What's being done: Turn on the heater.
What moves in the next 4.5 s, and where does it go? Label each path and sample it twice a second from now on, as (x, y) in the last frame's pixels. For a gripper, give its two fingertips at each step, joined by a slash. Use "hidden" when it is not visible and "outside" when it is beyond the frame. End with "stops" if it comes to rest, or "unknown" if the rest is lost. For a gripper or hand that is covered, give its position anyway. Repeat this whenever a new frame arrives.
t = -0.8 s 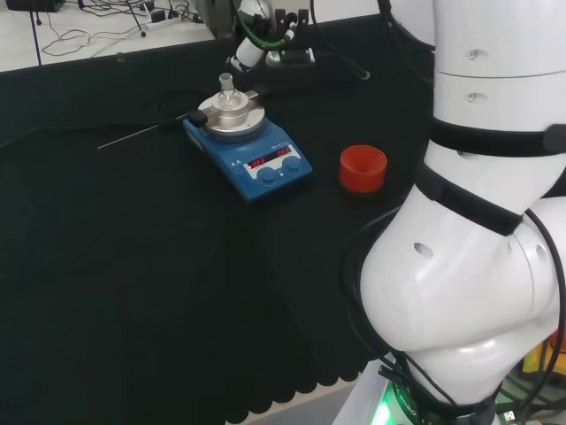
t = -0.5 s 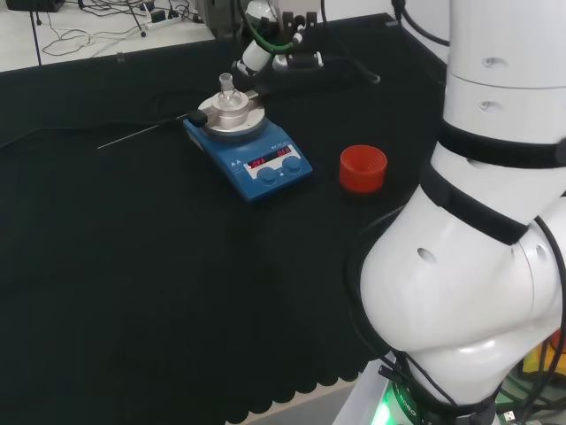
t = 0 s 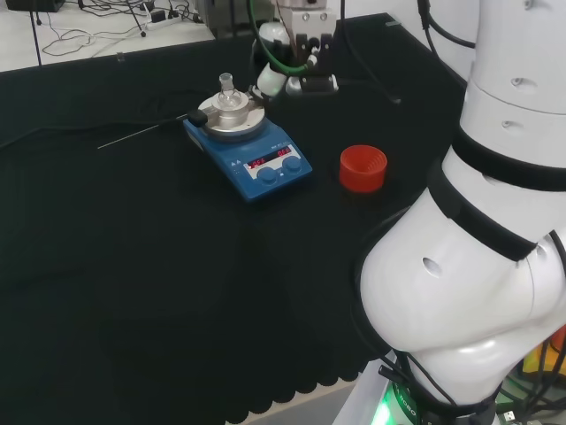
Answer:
robot gripper: (251, 90)/(264, 100) (267, 128)/(279, 135) (271, 152)/(284, 159) (275, 172)/(289, 178) (277, 180)/(292, 185) (279, 186)/(294, 189) stops

